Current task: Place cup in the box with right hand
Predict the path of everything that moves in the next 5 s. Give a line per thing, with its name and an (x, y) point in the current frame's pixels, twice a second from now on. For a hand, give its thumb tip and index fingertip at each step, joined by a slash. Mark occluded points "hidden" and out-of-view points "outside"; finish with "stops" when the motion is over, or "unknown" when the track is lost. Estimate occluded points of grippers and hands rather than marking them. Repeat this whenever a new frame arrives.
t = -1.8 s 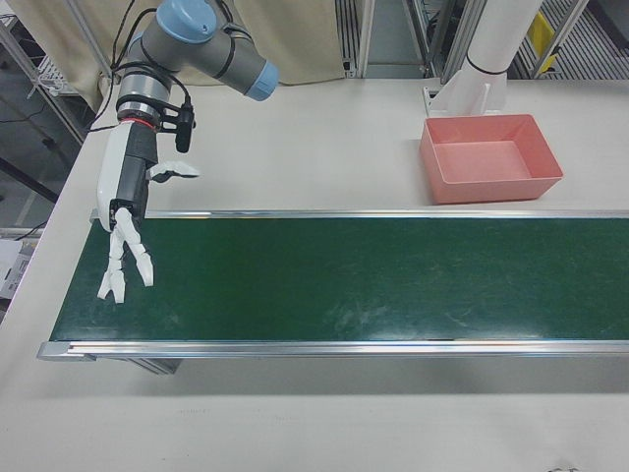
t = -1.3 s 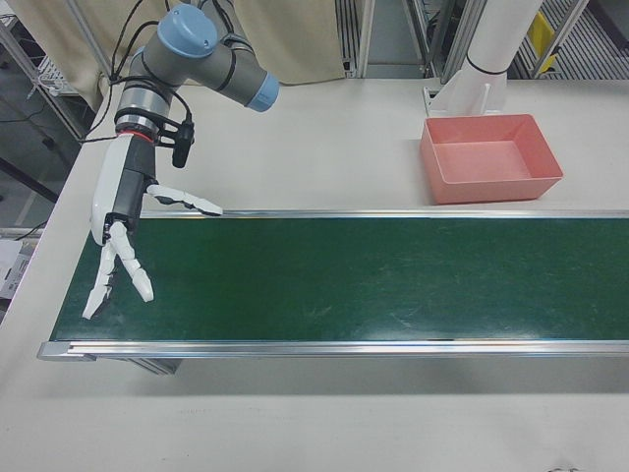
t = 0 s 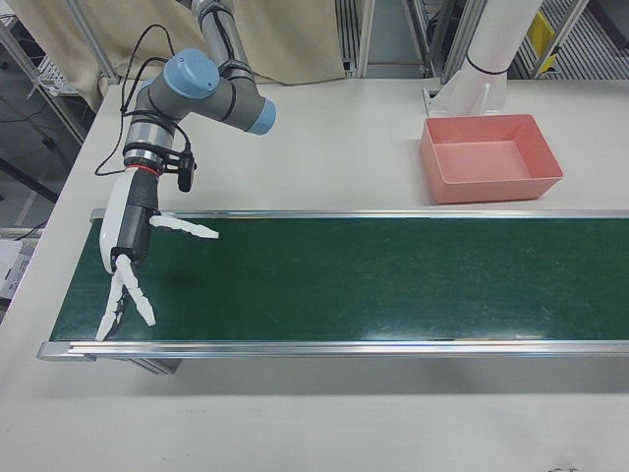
blue plastic cup: hidden hidden hidden hidden hidden hidden (578, 271) (528, 271) (478, 271) (426, 271) (373, 271)
white five-fingered robot hand: (217, 235)/(152, 324) (219, 242)/(146, 330) (249, 253)/(184, 336) (277, 257)/(221, 338) (289, 253)/(238, 334) (288, 248)/(239, 327) (287, 244)/(240, 321) (287, 243)/(240, 319) (287, 242)/(240, 317) (290, 242)/(243, 317) (293, 242)/(247, 318)

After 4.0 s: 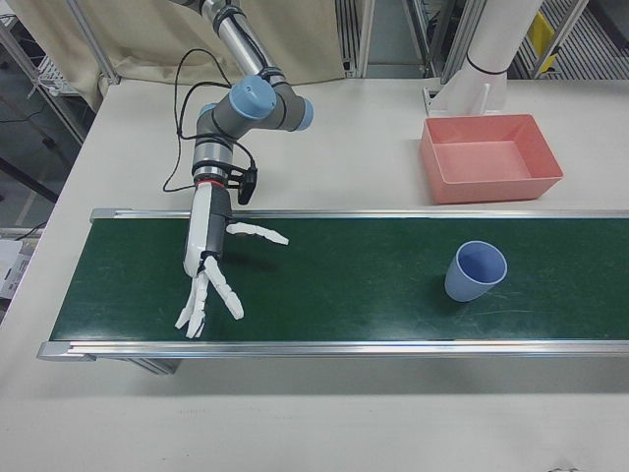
blue plastic cup: (476, 271) (423, 271) (371, 271) (329, 270) (292, 267) (276, 256) (296, 232) (402, 165) (492, 109) (498, 107) (493, 122)
white five-fingered robot hand: (287, 242)/(240, 317) (290, 242)/(244, 317) (293, 242)/(247, 318) (295, 246)/(255, 317) (297, 251)/(264, 316) (299, 242)/(280, 301) (305, 209)/(307, 266) (399, 151)/(417, 201) (478, 102)/(510, 147) (488, 98)/(520, 147) (495, 99)/(524, 148)

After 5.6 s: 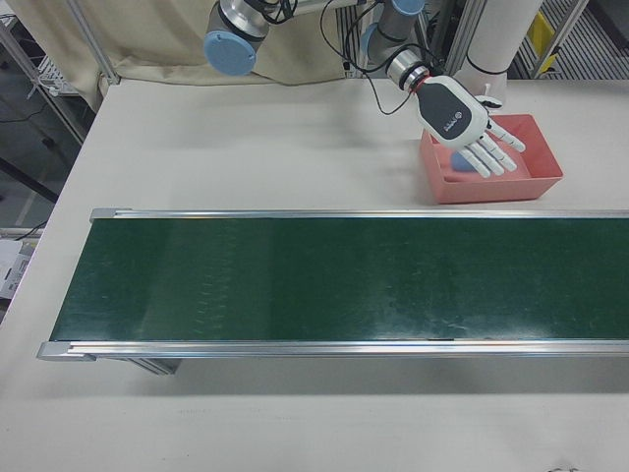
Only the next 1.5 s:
blue plastic cup: (474, 157) (484, 167) (493, 177) (496, 180)
white five-fingered robot hand: (500, 104)/(523, 149) (479, 120)/(490, 171) (458, 135)/(457, 193) (349, 174)/(304, 232)

